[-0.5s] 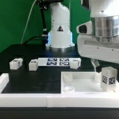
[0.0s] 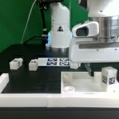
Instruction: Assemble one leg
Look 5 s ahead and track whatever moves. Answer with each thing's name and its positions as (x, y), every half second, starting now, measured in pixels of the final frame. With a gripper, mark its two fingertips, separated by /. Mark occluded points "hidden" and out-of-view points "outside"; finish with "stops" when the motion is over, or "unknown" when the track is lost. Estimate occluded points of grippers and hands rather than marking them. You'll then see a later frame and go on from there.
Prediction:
white table leg with tags: (109, 80) (108, 80) (108, 80) (107, 81) (107, 81) (108, 81) (108, 81) (108, 81) (108, 81) (107, 81) (102, 80)
white square tabletop: (90, 85) (89, 85) (89, 85) (89, 85) (89, 85) (89, 85) (89, 85) (89, 85) (89, 85) (88, 85) (84, 83)
gripper: (94, 76)/(118, 76) (96, 77)/(117, 74) (101, 76)/(111, 75) (102, 76)/(112, 76) (104, 75)/(112, 77) (105, 74)/(112, 77) (98, 73)/outside (97, 75)/outside (99, 76)/(116, 73) (103, 75)/(113, 74) (99, 73)/(109, 76)

